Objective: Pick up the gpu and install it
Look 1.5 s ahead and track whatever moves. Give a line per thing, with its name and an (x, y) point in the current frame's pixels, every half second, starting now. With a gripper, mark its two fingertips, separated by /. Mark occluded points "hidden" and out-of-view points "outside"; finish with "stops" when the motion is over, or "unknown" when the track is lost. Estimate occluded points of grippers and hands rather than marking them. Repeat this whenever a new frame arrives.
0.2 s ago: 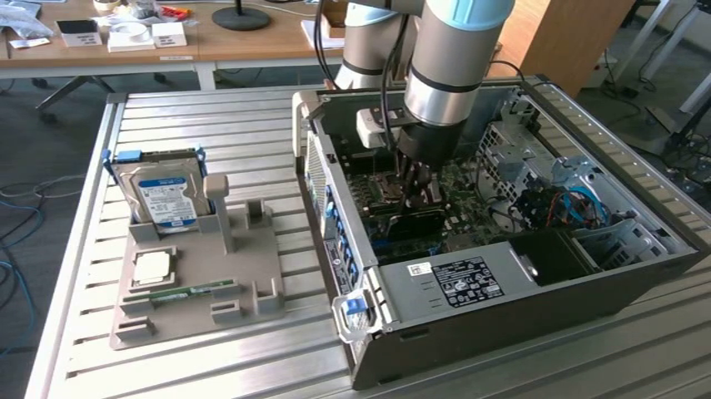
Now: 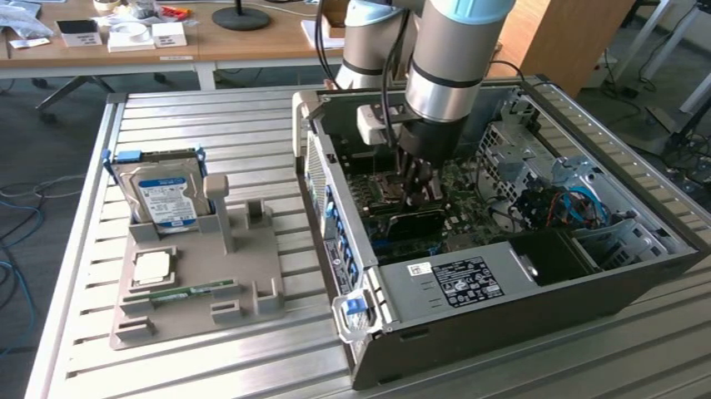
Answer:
gripper: (406, 209)/(406, 210) (408, 204)/(408, 205) (409, 199)/(409, 199) (411, 193)/(411, 193)

